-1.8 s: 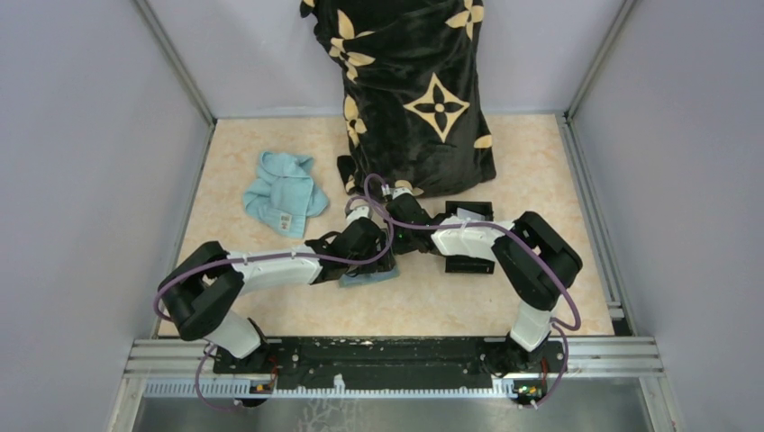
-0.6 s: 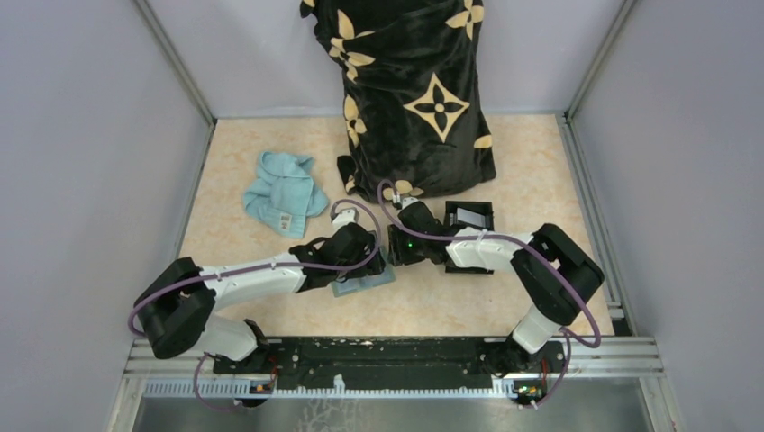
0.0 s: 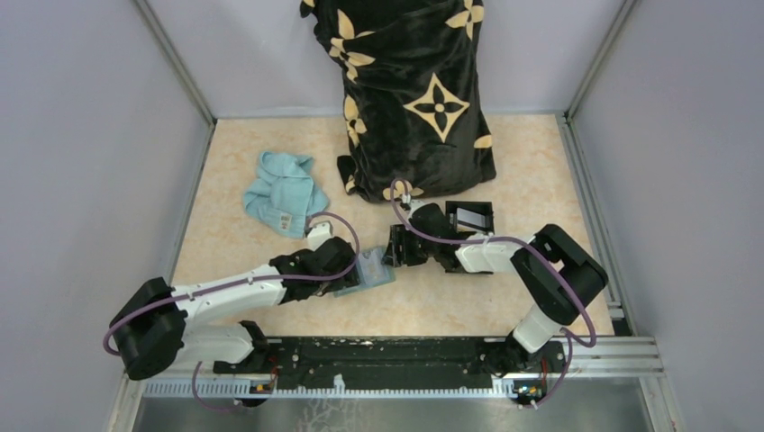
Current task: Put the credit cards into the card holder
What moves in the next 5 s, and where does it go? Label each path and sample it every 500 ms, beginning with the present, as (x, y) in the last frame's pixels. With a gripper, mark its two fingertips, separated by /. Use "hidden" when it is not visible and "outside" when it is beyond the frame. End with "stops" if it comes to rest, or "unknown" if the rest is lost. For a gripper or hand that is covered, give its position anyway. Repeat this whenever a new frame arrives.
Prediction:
robot's left gripper: (329, 281)/(357, 275) (329, 283)/(355, 277) (330, 281)/(353, 274) (332, 279)/(355, 272) (336, 278)/(358, 270) (333, 284)/(354, 277) (317, 297)/(339, 289) (304, 297)/(325, 287) (297, 288)/(315, 277) (304, 284)/(321, 274) (311, 274)/(329, 264)
robot's right gripper: (382, 261)/(396, 259) (374, 260)/(387, 258) (374, 264)/(384, 263) (371, 264)/(382, 263) (362, 269)/(372, 267) (354, 264)/(364, 262) (347, 269)/(357, 267) stops

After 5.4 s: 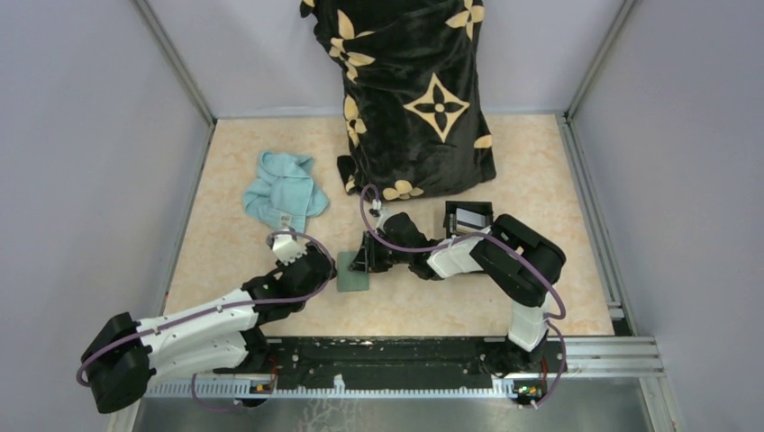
robot's left gripper: (315, 269)/(332, 259) (323, 268)/(339, 261) (327, 268)/(339, 263) (330, 266)/(336, 264) (331, 266)/(335, 264) (332, 265)/(335, 264) (334, 265)/(335, 264) (336, 266)/(337, 265) (337, 266)/(338, 266) (340, 266)/(342, 265) (345, 265)/(346, 265)

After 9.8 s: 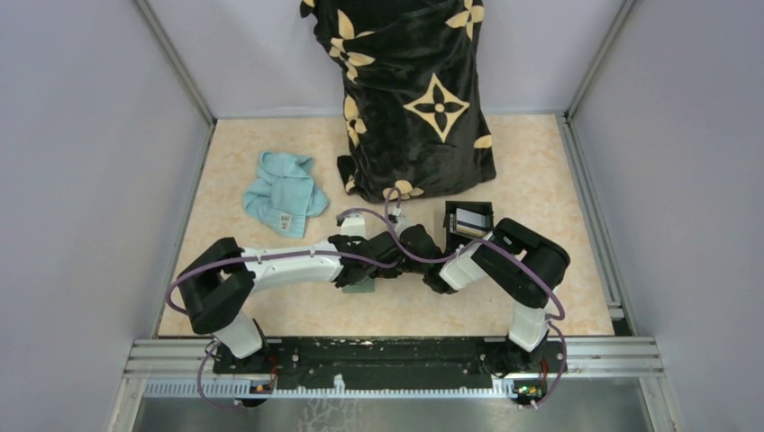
robot's right gripper: (360, 269)/(362, 269) (361, 269)/(365, 269) (365, 270)/(372, 269) (368, 271)/(377, 270) (370, 271)/(375, 271) (369, 271)/(374, 271) (370, 272)/(374, 271) (373, 272)/(377, 272) (381, 271)/(383, 271) stops

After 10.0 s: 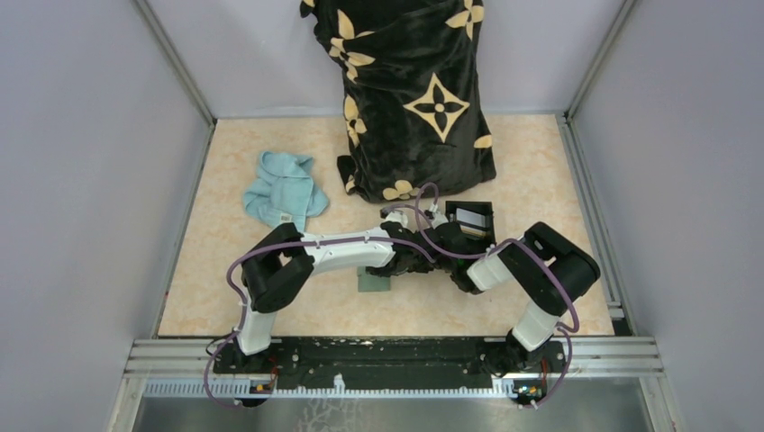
green card holder: (375, 272) (376, 272) (376, 272) (377, 272) (378, 273) (378, 273) (380, 274) (382, 275) (383, 277) (387, 278) (392, 280)
robot's left gripper: (373, 269)/(373, 269) (374, 269)/(376, 270) (373, 269)/(378, 270) (374, 269)/(377, 270) (378, 270)/(378, 270) (377, 270)/(379, 270) (379, 271)/(382, 272) (379, 272)/(383, 272) (381, 272)/(382, 272) (392, 280)/(393, 280) (386, 274)/(395, 275)

